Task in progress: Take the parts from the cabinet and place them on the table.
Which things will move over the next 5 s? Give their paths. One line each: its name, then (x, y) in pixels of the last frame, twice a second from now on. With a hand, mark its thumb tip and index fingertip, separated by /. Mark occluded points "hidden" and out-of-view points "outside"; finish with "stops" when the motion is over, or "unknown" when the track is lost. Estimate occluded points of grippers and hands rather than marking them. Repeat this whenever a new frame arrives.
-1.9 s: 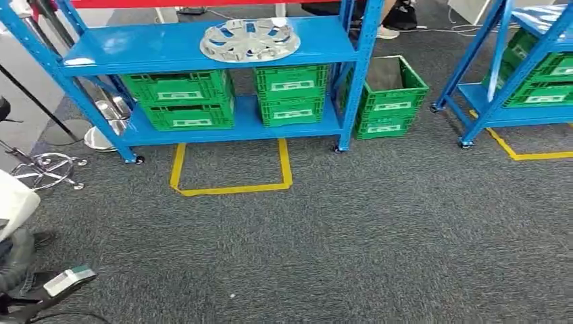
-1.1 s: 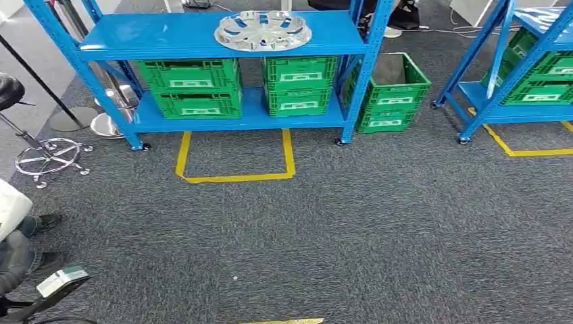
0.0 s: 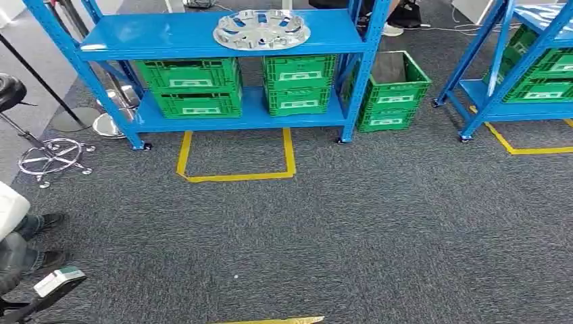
white curved plastic part: (0, 204) (0, 206) (42, 177) (85, 147) (93, 137) (119, 130) (151, 126) (174, 124) (197, 121) (183, 127) (159, 135)
left robot hand: (13, 235)/(0, 227) (12, 239)/(0, 230) (65, 213)/(56, 203) (118, 187)/(112, 176) (130, 177)/(124, 165) (152, 173)/(147, 161) (177, 171)/(174, 158) (195, 168)/(195, 156) (214, 166)/(215, 154) (202, 171)/(203, 158) (183, 177)/(182, 164)
human hand: outside outside outside outside (110, 103)/(104, 110) (175, 83)/(172, 90) (240, 69)/(237, 74) (275, 67)/(272, 70) (311, 66)/(306, 66) (347, 65)/(344, 65) (383, 64)/(383, 65)

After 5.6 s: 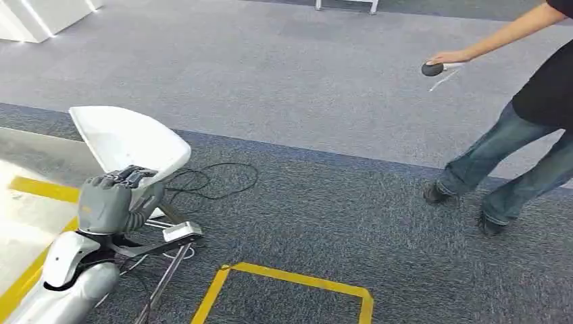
white curved plastic part: (131, 145) (120, 145) (109, 145) (107, 143) (138, 134) (165, 126) (167, 124) (163, 123) (163, 122) (156, 122) (152, 120)
left robot hand: (159, 185)/(157, 172) (151, 186)/(148, 173) (143, 186)/(139, 174) (142, 185)/(138, 174) (169, 177)/(167, 165) (191, 170)/(191, 158) (193, 168)/(193, 156) (190, 167)/(189, 155) (190, 166)/(189, 153) (186, 166)/(186, 154) (183, 165)/(183, 153)

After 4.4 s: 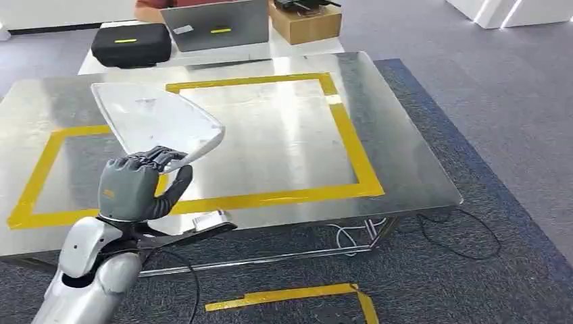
white curved plastic part: (157, 123) (151, 120) (155, 120) (159, 120) (153, 125) (115, 146) (100, 156) (112, 159) (128, 161) (141, 160) (143, 151)
left robot hand: (186, 166)/(186, 154) (183, 166)/(183, 153) (186, 165)/(186, 152) (189, 164)/(189, 151) (183, 162)/(182, 149) (149, 170)/(147, 158) (136, 178)/(136, 166) (137, 182)/(128, 161) (140, 185)/(120, 153) (144, 188)/(115, 146) (148, 189)/(119, 148)

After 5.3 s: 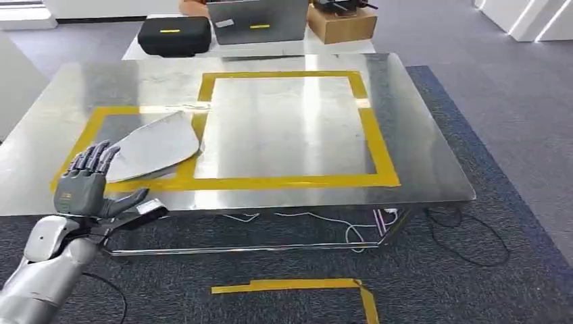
white curved plastic part: (149, 148) (147, 129) (150, 113) (153, 97) (158, 82) (173, 67) (177, 53) (180, 41) (180, 34) (189, 28) (186, 27)
left robot hand: (146, 190)/(117, 148) (149, 194)/(123, 153) (132, 230)/(102, 201) (115, 265)/(81, 250) outside outside outside outside outside outside outside

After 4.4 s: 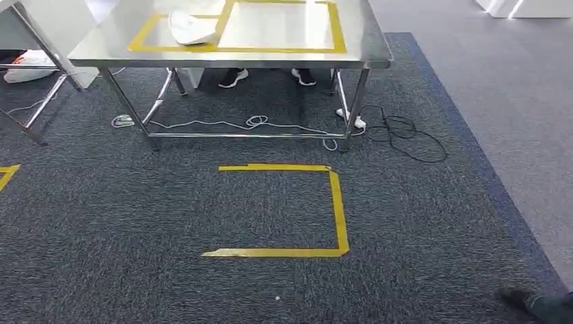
white curved plastic part: (190, 28) (187, 27) (187, 26) (204, 23) (245, 20) (326, 19) (402, 23) (490, 38) hidden hidden hidden

